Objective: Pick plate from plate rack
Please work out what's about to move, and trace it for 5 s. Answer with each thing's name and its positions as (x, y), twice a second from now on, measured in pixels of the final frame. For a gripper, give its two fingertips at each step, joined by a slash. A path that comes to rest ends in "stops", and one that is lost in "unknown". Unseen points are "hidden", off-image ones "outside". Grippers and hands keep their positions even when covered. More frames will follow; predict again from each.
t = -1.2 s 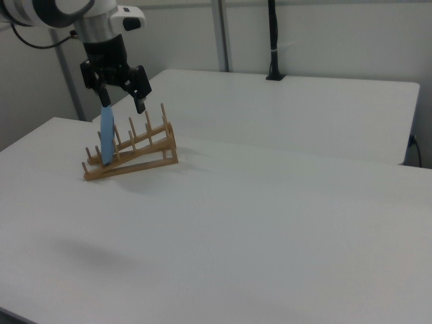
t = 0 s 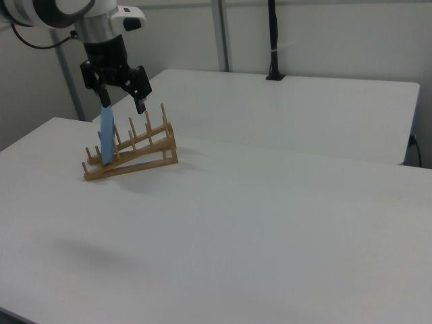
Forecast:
blue plate: (107, 134) (107, 134) (107, 134) (107, 134) (107, 134) (107, 134) (109, 125) (104, 114) (93, 103) (110, 133) (128, 169)
gripper: (142, 112)/(110, 107) (146, 118)/(112, 118) (126, 100)/(96, 99) (112, 116)/(88, 112) (114, 126)/(94, 122) (114, 129)/(101, 126) (110, 121)/(108, 121) (108, 109)/(106, 109) (96, 99)/(94, 99) (109, 112)/(106, 112) (153, 166)/(150, 165)

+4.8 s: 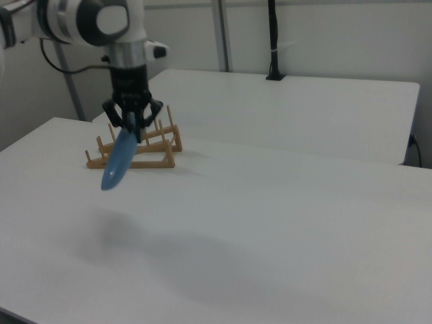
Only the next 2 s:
blue plate: (121, 153) (139, 195) (150, 215) (157, 220) (163, 224)
gripper: (140, 143)/(137, 143) (166, 194)/(162, 194) (173, 214)/(168, 213) (191, 211)/(159, 203) (179, 165)/(148, 155)

